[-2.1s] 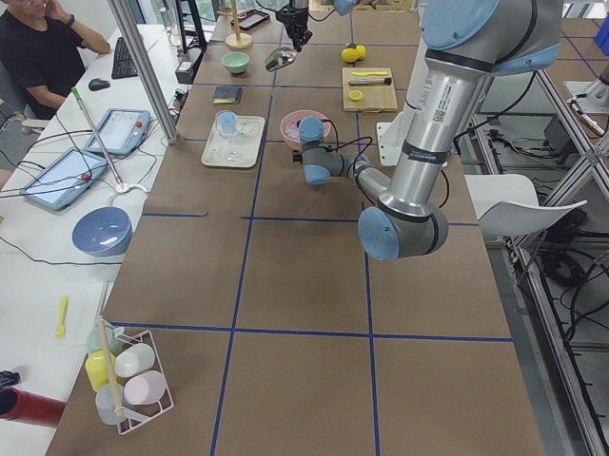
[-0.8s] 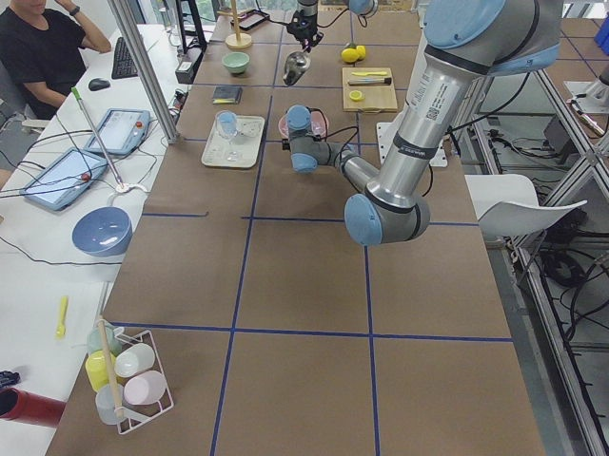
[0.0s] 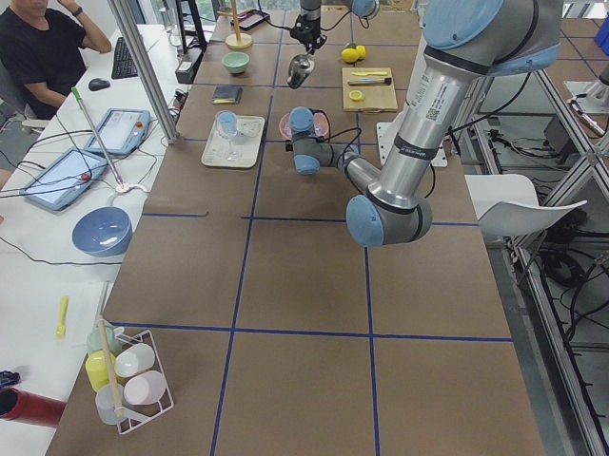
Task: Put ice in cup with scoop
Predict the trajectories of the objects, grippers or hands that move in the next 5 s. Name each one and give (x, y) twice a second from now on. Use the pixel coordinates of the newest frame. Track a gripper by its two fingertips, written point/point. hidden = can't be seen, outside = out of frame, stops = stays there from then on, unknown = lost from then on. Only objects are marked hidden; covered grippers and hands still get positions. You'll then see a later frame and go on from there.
metal scoop: (302, 68) (303, 73) (304, 78) (304, 83) (304, 87) (306, 92) (308, 98) (310, 104) (311, 108) (311, 110) (311, 113)
robot's right gripper: (313, 55)/(309, 53) (315, 57)/(310, 55) (313, 62)/(308, 60) (311, 65)/(307, 64) (311, 65)/(306, 64) (309, 68)/(305, 67) (312, 66)/(307, 65) (315, 70)/(310, 70) (315, 73)/(310, 73) (317, 76)/(312, 76) (315, 85)/(310, 85)

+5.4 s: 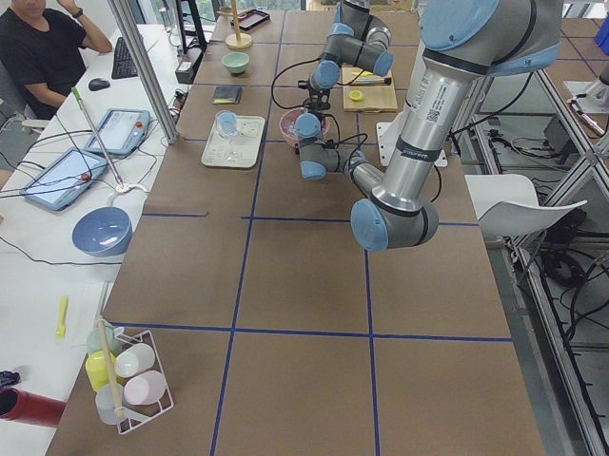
metal scoop: (311, 116) (311, 116) (311, 114) (310, 112) (309, 111) (308, 111) (307, 111) (307, 112) (301, 107) (295, 100) (289, 93)
robot's right gripper: (315, 88)/(310, 88) (313, 93)/(308, 93) (315, 93)/(310, 93) (314, 97)/(309, 97) (313, 97)/(309, 97) (312, 99)/(308, 98) (313, 104)/(308, 102) (312, 105)/(308, 104) (311, 104)/(306, 103) (308, 101)/(303, 99) (300, 88)/(296, 87)

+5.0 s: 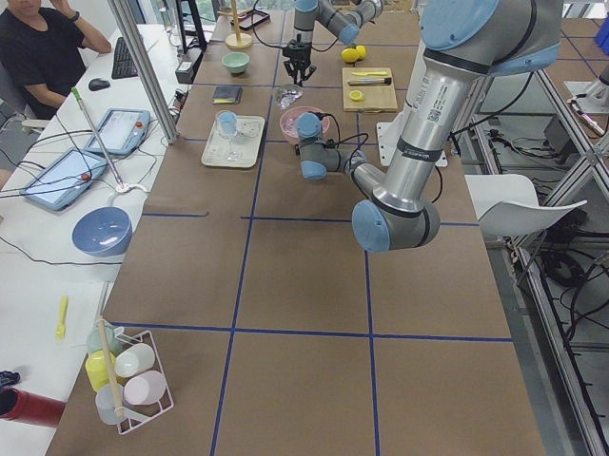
metal scoop: (289, 93) (281, 78) (274, 71) (271, 70) (267, 71) (260, 75) (253, 80) (250, 86) (250, 92) (249, 96) (244, 93)
robot's left gripper: (306, 153)/(327, 151) (293, 159)/(315, 155) (260, 160)/(283, 152) (234, 171)/(257, 159) (233, 189)/(255, 177) (226, 199)/(247, 186) (220, 209)/(242, 195) (220, 214)/(241, 200) (218, 219)/(239, 204) (219, 223)/(239, 208) (220, 225)/(240, 209)
robot's right gripper: (301, 89)/(296, 88) (295, 73)/(291, 72) (292, 67)/(288, 65) (290, 67)/(287, 65) (288, 68)/(285, 66) (286, 71)/(283, 69) (275, 77)/(272, 74) (272, 78)/(269, 76) (275, 85)/(272, 82) (271, 90)/(268, 88) (265, 86)/(263, 84)

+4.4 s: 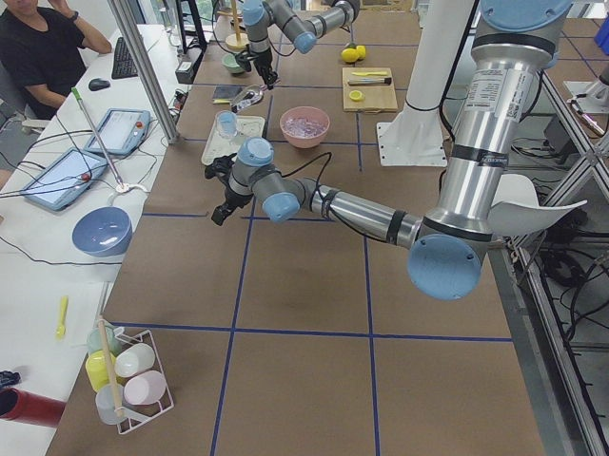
metal scoop: (250, 97) (245, 93) (241, 91) (240, 90) (238, 88) (237, 85) (239, 82) (242, 77) (252, 64) (258, 53) (264, 42)
robot's right gripper: (272, 90)/(269, 88) (266, 87)/(263, 85) (262, 81)/(260, 78) (263, 75)/(260, 73) (260, 72)/(257, 70) (258, 69)/(255, 67) (257, 64)/(254, 62) (261, 60)/(257, 58) (271, 51)/(268, 49) (276, 36)/(273, 34) (282, 33)/(280, 31)

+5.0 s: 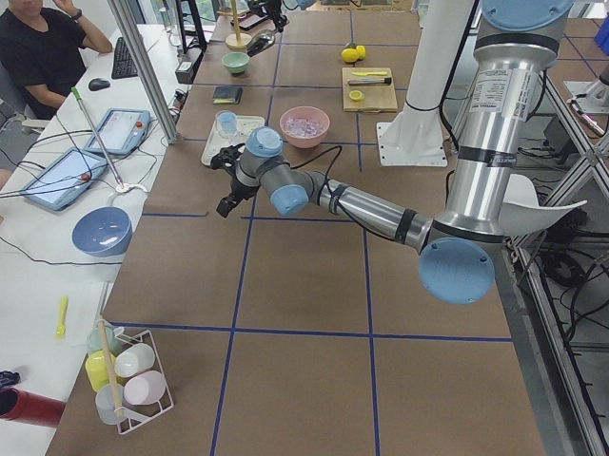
metal scoop: (264, 42) (275, 42) (293, 43) (305, 56) (308, 63) (309, 65) stops
robot's left gripper: (224, 215)/(244, 199) (225, 216)/(245, 200) (225, 216)/(245, 201) (225, 218)/(245, 202) (225, 217)/(245, 201) (225, 218)/(245, 202) (225, 218)/(245, 202) (226, 234)/(243, 214) (229, 278)/(246, 252) (246, 306)/(261, 276) (249, 313)/(262, 282)
robot's right gripper: (282, 33)/(279, 31) (295, 39)/(294, 37) (312, 43)/(312, 41) (325, 59)/(325, 57) (327, 65)/(327, 62) (328, 69)/(328, 66) (325, 67)/(325, 59) (307, 38)/(307, 29) (303, 15)/(301, 7) (302, 6)/outside (304, 8)/(303, 0)

